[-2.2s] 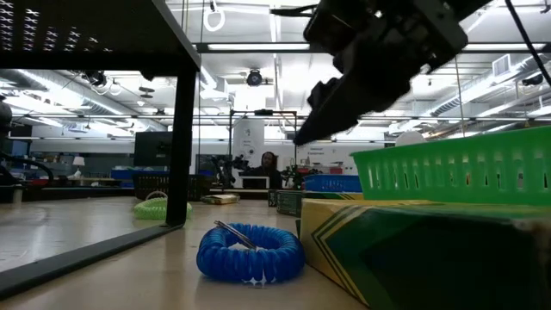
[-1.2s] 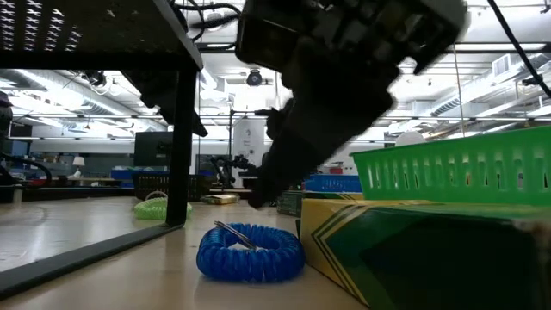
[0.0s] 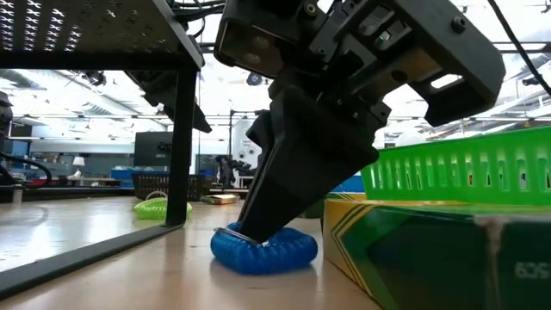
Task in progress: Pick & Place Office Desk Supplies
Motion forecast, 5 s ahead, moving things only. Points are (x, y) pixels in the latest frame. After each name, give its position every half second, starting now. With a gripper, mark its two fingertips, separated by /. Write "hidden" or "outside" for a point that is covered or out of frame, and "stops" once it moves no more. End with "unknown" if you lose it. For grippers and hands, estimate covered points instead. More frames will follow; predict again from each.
blue coil keychain: (263, 249) (284, 236) hidden hidden hidden hidden hidden (315, 43) (322, 106) (335, 153) (339, 162)
left gripper: (209, 133)/(211, 130) (212, 131)/(214, 127) (225, 106)/(221, 97) (238, 81)/(229, 67) (248, 61)/(235, 43) outside outside outside outside outside outside
right gripper: (256, 244)/(238, 232) (271, 213)/(257, 199) outside outside outside outside outside (318, 42)/(317, 37) (325, 103)/(324, 100) (338, 147)/(336, 145) (342, 158)/(340, 154)

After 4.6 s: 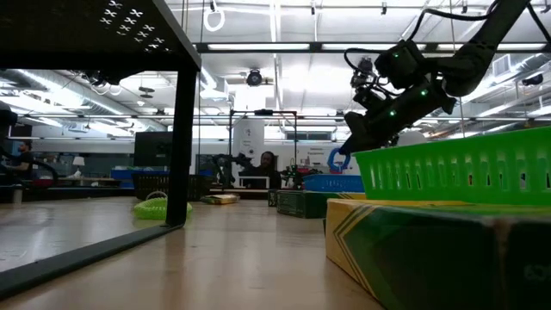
lime green coil keychain: (162, 209) (162, 209) (162, 209) (162, 209) (162, 209) (162, 209) (156, 208) (149, 206) stops
left gripper: outside outside outside (177, 110)/(164, 86) (173, 128)/(174, 108) (166, 149)/(195, 131) (165, 184)/(194, 173) (159, 204)/(181, 200) (156, 204)/(176, 201) (158, 203)/(176, 201) (157, 206)/(171, 204)
right gripper: (341, 154)/(339, 152) (343, 158)/(340, 155) (337, 148)/(330, 144) (319, 124)/(315, 120) (318, 125)/(315, 121) (324, 134)/(321, 130) stops

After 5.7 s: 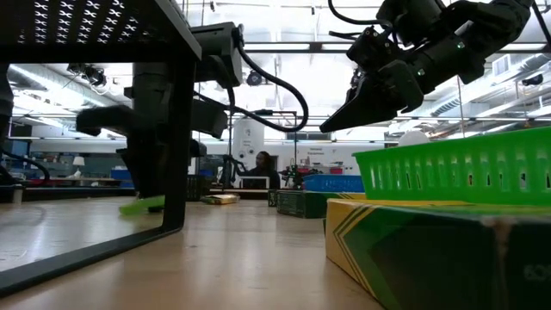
lime green coil keychain: (145, 205) (181, 160) (217, 116) (253, 71) (262, 69) (270, 67) (275, 68) (275, 69) (274, 72) (275, 80) (288, 108)
left gripper: (153, 211)/(162, 208) (187, 166)/(192, 163) (220, 121)/(222, 118) (253, 77)/(252, 73) (263, 74)/(262, 71) (272, 72)/(271, 69) (278, 72)/(278, 69) (276, 70)/(275, 66) (270, 77)/(274, 66) (255, 83)/(249, 64) (242, 84)/(229, 65)
right gripper: (322, 133)/(319, 128) (314, 108)/(313, 102) (306, 83)/(307, 75) (298, 59)/(300, 48) (281, 57)/(287, 58) (268, 57)/(277, 68) (270, 65)/(281, 75) (271, 71)/(277, 76) (272, 74)/(275, 77) (275, 82)/(277, 85) (288, 110)/(289, 112)

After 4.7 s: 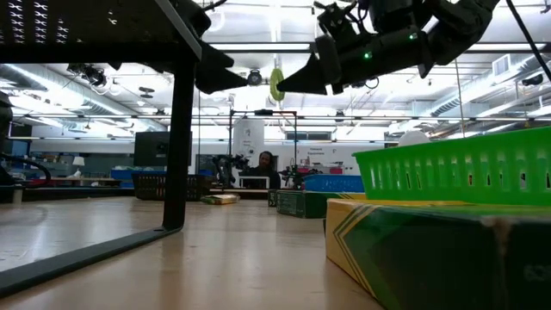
lime green coil keychain: (277, 84) (295, 123) (320, 155) (331, 169) (331, 170) hidden hidden hidden hidden hidden hidden
green and yellow crayon box: (320, 204) (320, 204) (320, 204) (320, 204) (320, 204) (320, 204) (320, 204) (320, 204) (320, 204) (314, 204) (304, 203)
left gripper: (247, 83)/(233, 62) (238, 85)/(226, 67) (237, 92)/(227, 75) (237, 92)/(227, 76) (237, 92)/(227, 76) (236, 94)/(227, 77) (236, 98)/(228, 81) (238, 102)/(231, 84) (240, 107)/(235, 87) stops
right gripper: (276, 87)/(278, 90) (295, 125)/(297, 127) (321, 158)/(323, 160) (334, 173)/(337, 174) (330, 172)/(336, 172) (318, 157)/(326, 158) (316, 148)/(322, 150) (337, 169)/(342, 169) (357, 190)/(362, 189) (362, 200)/(367, 198) (347, 194)/(345, 190)

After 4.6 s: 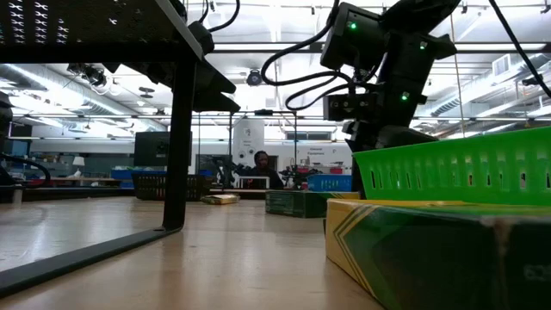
green and yellow crayon box: (312, 204) (302, 203) (302, 203) (302, 203) (301, 203) (299, 203) (298, 203) (296, 203) (293, 203) (290, 203) (287, 204)
right gripper: (362, 201)/(366, 199) (343, 192)/(339, 188) (361, 201)/(365, 199) (354, 201)/(350, 197) (342, 194)/(337, 190) (336, 191)/(332, 187) (325, 190)/(321, 186) (308, 192)/(303, 188) (294, 193)/(289, 190) (283, 193)/(278, 190) (280, 194)/(275, 191)

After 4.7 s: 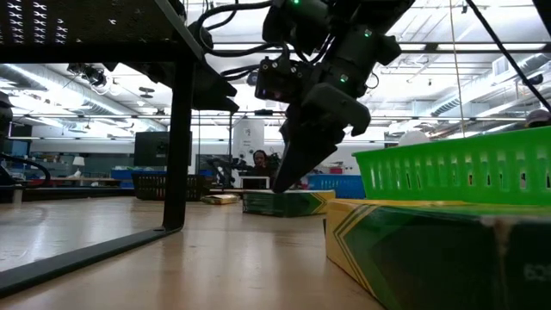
left gripper: (238, 108)/(237, 92) (238, 108)/(237, 92) (238, 108)/(237, 92) (238, 108)/(237, 93) (238, 110)/(237, 95) (233, 118)/(232, 102) (238, 134)/(239, 120) (243, 149)/(245, 138) (250, 150)/(254, 147) (259, 128)/(264, 126) (262, 99)/(266, 96)
right gripper: (278, 193)/(274, 190) (281, 194)/(276, 191) (284, 195)/(278, 192) (312, 197)/(304, 193) (291, 195)/(285, 192) (279, 192)/(274, 189) (320, 197)/(316, 194) (354, 201)/(351, 199) (355, 202)/(351, 199) (338, 188)/(335, 185) (325, 180)/(322, 178)

